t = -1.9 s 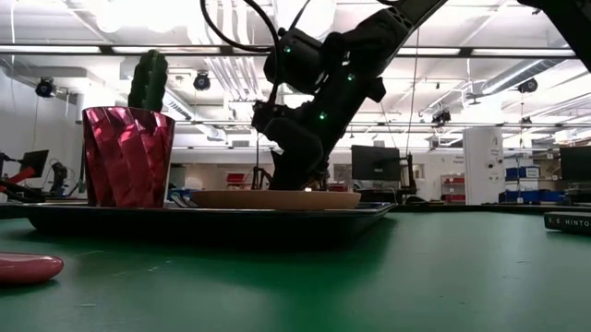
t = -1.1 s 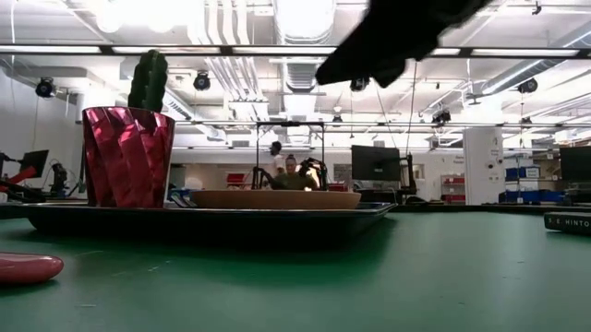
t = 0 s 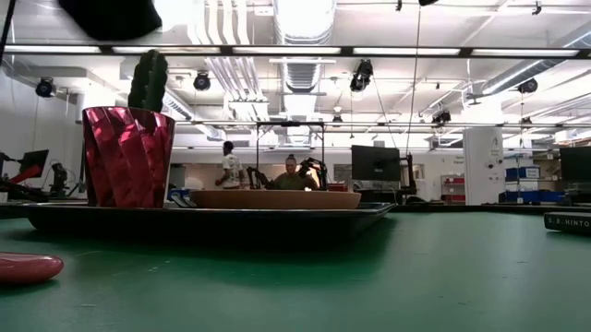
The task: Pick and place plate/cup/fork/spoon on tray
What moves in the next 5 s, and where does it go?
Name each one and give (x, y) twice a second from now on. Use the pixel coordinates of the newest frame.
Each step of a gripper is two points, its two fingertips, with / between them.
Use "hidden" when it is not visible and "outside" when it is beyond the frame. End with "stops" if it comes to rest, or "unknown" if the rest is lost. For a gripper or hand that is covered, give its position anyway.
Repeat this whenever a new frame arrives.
red plastic spoon: (26, 267) (26, 267) (26, 267) (35, 261) (54, 125) hidden hidden (308, 70) (319, 118) (317, 161) (318, 184)
left gripper: outside outside outside outside outside outside outside (304, 75)/(310, 72) (309, 123)/(315, 121) (310, 164)/(316, 162) (307, 187)/(313, 185)

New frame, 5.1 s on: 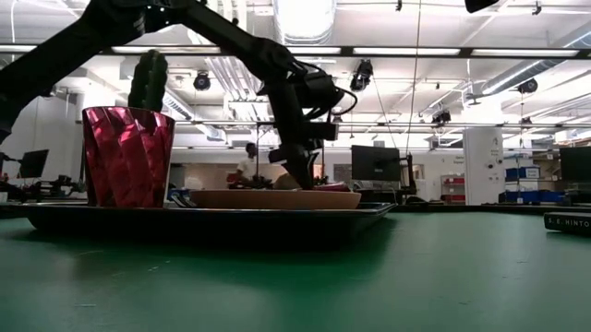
left gripper: (307, 192)/(312, 190) (301, 196)/(307, 194) (303, 197)/(311, 195) (307, 197)/(315, 195) (319, 142)/(324, 139) (317, 62)/(320, 59) (304, 6)/(307, 2) outside outside outside outside
right gripper: outside outside outside outside outside outside (402, 55)/(400, 48) (342, 103)/(338, 97) (281, 151)/(276, 145) (273, 183)/(269, 177) (271, 190)/(267, 185)

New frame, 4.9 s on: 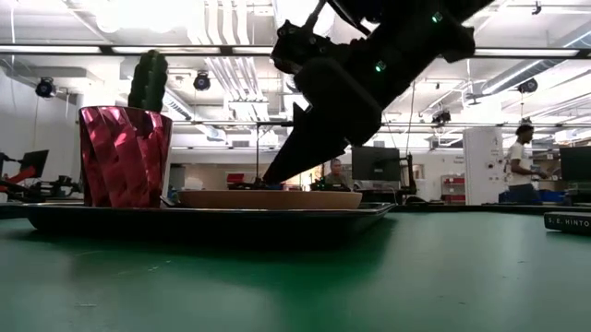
right gripper: (267, 184)/(262, 179) (284, 207)/(280, 201) (285, 206)/(281, 201) (299, 211)/(294, 206) (301, 212)/(297, 206) (324, 213)/(321, 207) (321, 213)/(317, 207) (318, 214)/(313, 208) (310, 214)/(305, 208) (292, 210)/(287, 204) (300, 212)/(295, 207)

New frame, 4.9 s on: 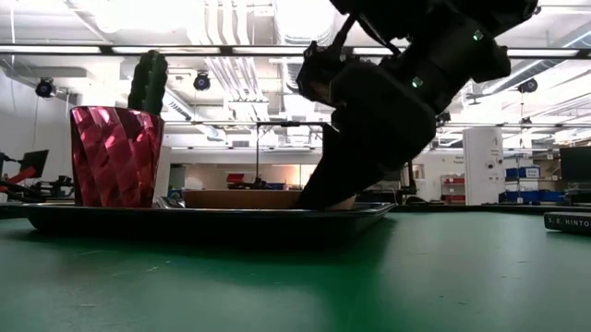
left gripper: outside outside outside outside outside outside (129, 36)/(124, 31) (134, 50)/(130, 46) (137, 60)/(133, 56) (138, 64)/(134, 60) (139, 67)/(135, 64)
right gripper: (298, 212)/(294, 207) (308, 215)/(304, 209) (307, 215)/(303, 209) (335, 135)/(329, 129) (389, 85)/(385, 80) (425, 80)/(422, 75) (462, 75)/(459, 69) (467, 76)/(464, 70) (469, 79)/(466, 74) (465, 86)/(463, 81) (462, 92)/(460, 88)

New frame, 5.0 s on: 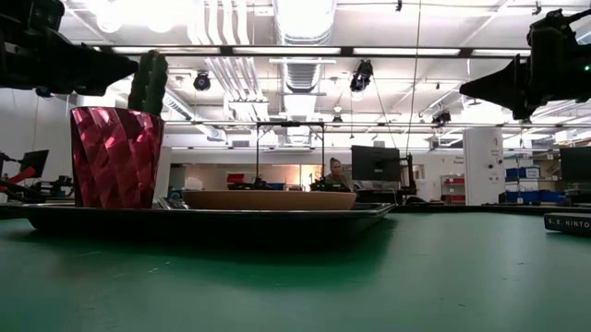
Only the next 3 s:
left gripper: (139, 67)/(135, 64) (139, 67)/(135, 64) (139, 72)/(136, 68) (141, 79)/(138, 75) (142, 87)/(139, 83) (143, 94)/(139, 90) (143, 99)/(139, 95)

